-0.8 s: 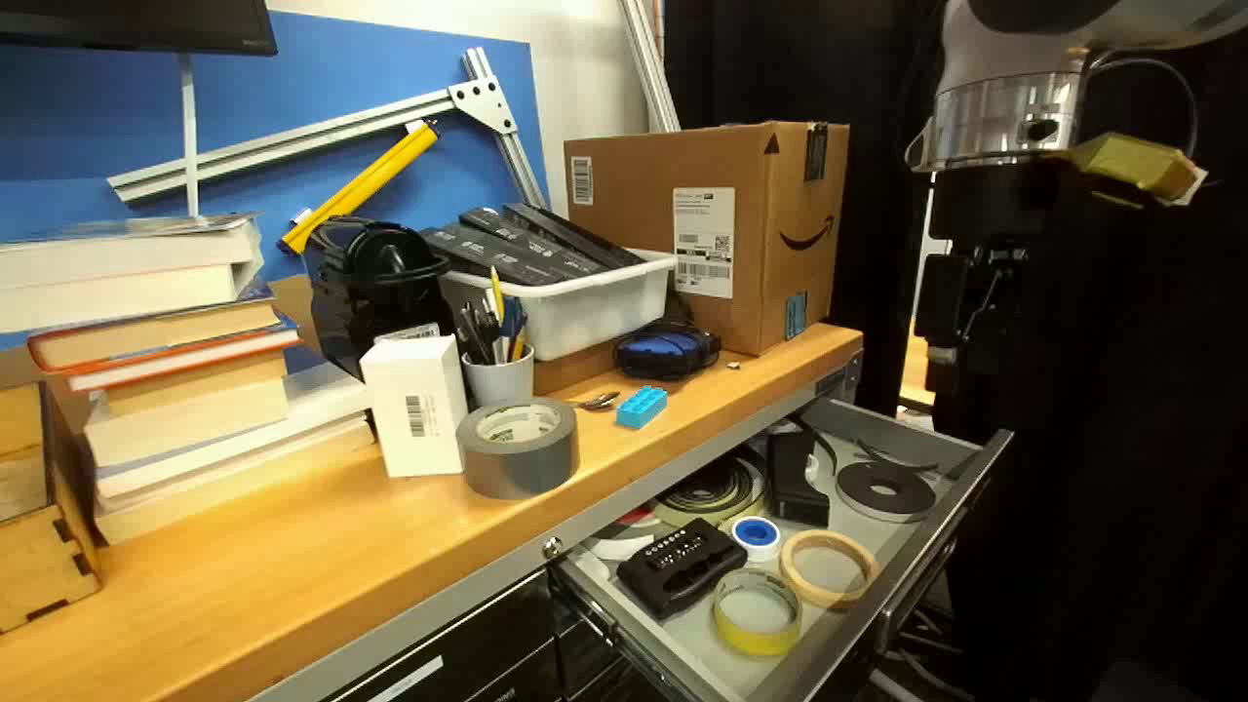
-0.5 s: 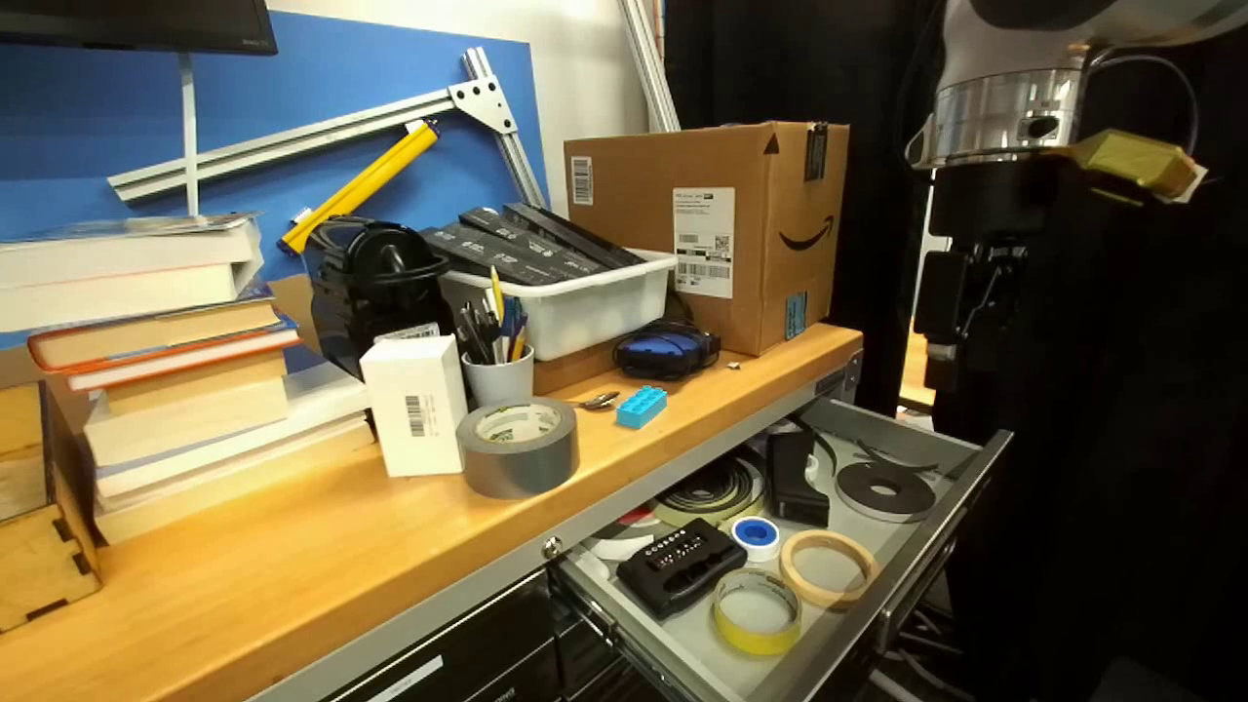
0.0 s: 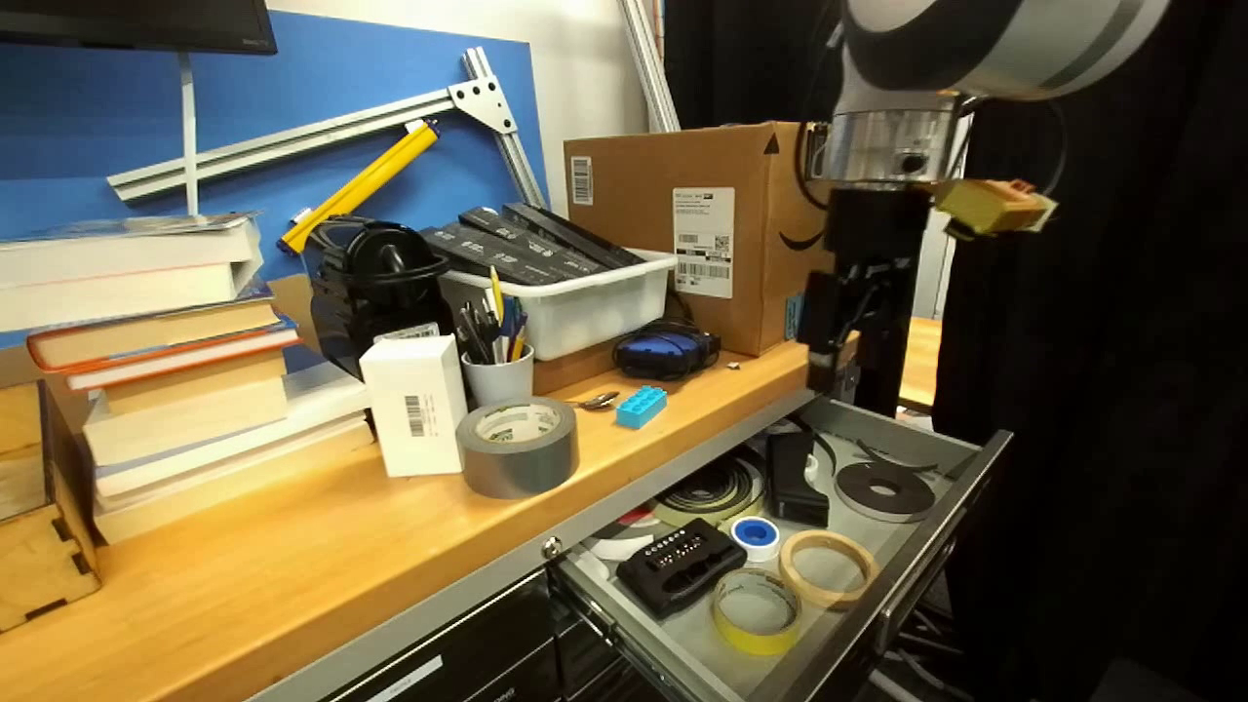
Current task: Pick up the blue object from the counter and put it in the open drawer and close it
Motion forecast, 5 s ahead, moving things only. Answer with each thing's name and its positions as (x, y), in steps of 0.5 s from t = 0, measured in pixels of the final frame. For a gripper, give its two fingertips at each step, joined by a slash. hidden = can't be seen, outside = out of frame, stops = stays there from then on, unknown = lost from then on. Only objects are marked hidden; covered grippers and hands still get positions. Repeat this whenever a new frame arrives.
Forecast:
blue toy brick: (642, 406) (642, 405) (647, 403) (661, 407) (757, 495) (837, 568) (860, 582) (876, 589) (854, 577) (769, 530) (714, 499)
grey metal drawer with black front: (780, 544) (780, 544) (780, 544) (780, 544) (780, 544) (784, 546) (802, 556) (813, 562) (793, 556) (721, 534) (680, 518)
gripper: (866, 367)/(824, 391) (718, 381)/(672, 409) (676, 393)/(631, 421) (678, 399)/(644, 420) (797, 454)/(763, 478) (889, 521)/(842, 554) (967, 518)/(917, 546) (1073, 515)/(1030, 557) (1084, 591)/(1046, 647) (915, 575)/(862, 618) (770, 536)/(713, 568)

